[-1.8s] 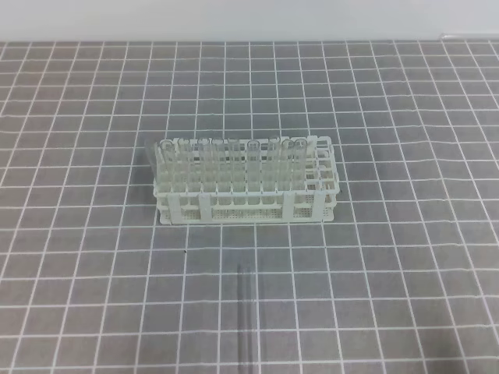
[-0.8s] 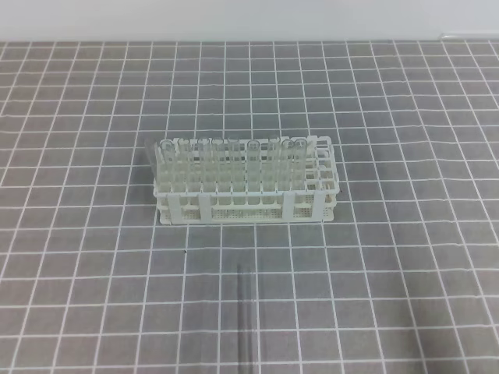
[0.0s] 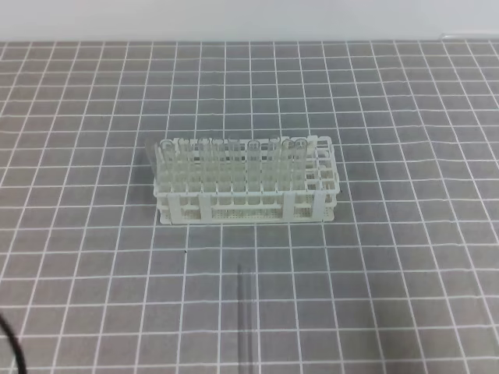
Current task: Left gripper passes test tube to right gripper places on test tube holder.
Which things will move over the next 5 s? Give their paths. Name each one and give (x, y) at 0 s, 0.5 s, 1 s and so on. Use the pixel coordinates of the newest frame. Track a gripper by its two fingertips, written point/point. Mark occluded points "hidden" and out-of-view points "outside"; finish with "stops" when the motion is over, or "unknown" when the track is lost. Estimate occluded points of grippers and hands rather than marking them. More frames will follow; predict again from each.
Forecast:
clear glass test tube: (246, 321) (246, 321) (246, 321) (246, 321) (246, 321) (246, 321) (246, 321) (248, 322) (254, 320) (283, 257) (264, 230)
left gripper: outside (45, 299)/(43, 279) (157, 304)/(156, 291) (300, 331)/(253, 312) (300, 335)/(214, 300) (283, 349)/(201, 319) (271, 357)/(206, 331) (259, 359)/(212, 338) (246, 359)/(223, 346) (268, 293)/(258, 284) (260, 269)/(247, 260)

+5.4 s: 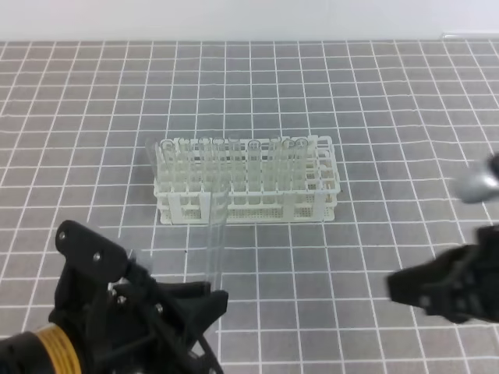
clear glass test tube: (216, 251) (227, 226) (239, 201) (257, 214) (259, 216) (260, 209) (258, 208) (256, 207) (252, 209) (249, 214) (250, 219)
left gripper: (225, 296)/(208, 287) (240, 267)/(223, 257) (254, 238)/(238, 228) (267, 252)/(252, 239) (267, 252)/(252, 238) (271, 244)/(256, 231) (269, 243)/(253, 230) (266, 242)/(251, 229) (262, 243)/(247, 230) (260, 245)/(245, 232) (267, 250)/(244, 225)
right gripper: (389, 291)/(390, 278) (379, 255)/(384, 241) (369, 219)/(378, 203) (353, 217)/(369, 200) (287, 208)/(331, 175) (288, 181)/(332, 152) (256, 177)/(298, 148) (223, 172)/(265, 144) (210, 171)/(245, 145) (216, 168)/(240, 149) (223, 169)/(242, 155)

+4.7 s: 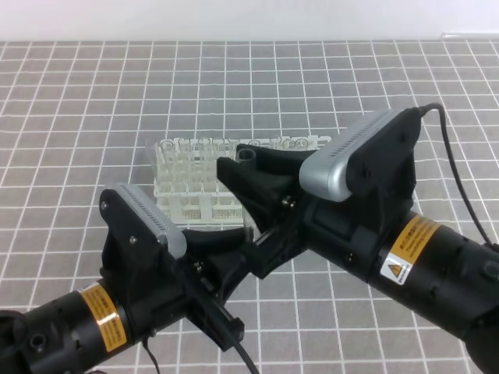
clear glass test tube: (249, 216) (250, 221) (284, 207) (295, 210) (295, 212) (295, 216) (295, 221) (337, 148) (332, 132) (326, 139) (321, 150)
left gripper: (260, 245)/(244, 233) (272, 254)/(243, 220) (229, 234)/(210, 212) (157, 324)/(146, 307) (125, 356)/(116, 344) (110, 356)/(101, 346) (101, 354)/(93, 345) stops
right gripper: (220, 165)/(239, 150) (225, 171)/(243, 158) (259, 153)/(277, 140) (270, 157)/(288, 144) (270, 159)/(288, 146) (269, 163)/(287, 150) (267, 168)/(285, 153) (327, 93)/(349, 80) (326, 77)/(347, 70) (320, 84)/(339, 79) (312, 97)/(331, 93)

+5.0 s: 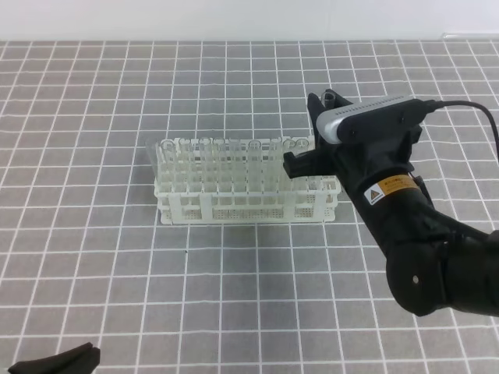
clear glass test tube: (321, 150) (320, 154) (320, 154) (319, 162) (318, 169) (317, 177) stops
right gripper: (312, 97)/(331, 93) (310, 102)/(327, 98) (310, 102)/(328, 98) (308, 104)/(331, 98) (305, 106)/(334, 98) (302, 108)/(337, 98) (328, 107)/(359, 96) (402, 118)/(415, 96) (494, 352)/(497, 338) outside outside

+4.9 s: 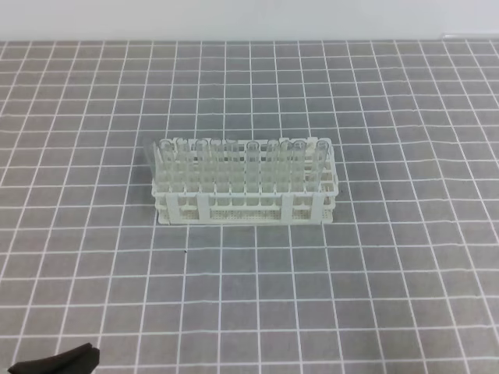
left gripper: (98, 354)/(90, 345) (98, 354)/(90, 345) (98, 354)/(90, 345) (98, 354)/(90, 345) (100, 353)/(92, 345) (102, 353)/(94, 344) (110, 342)/(102, 333) outside outside outside outside

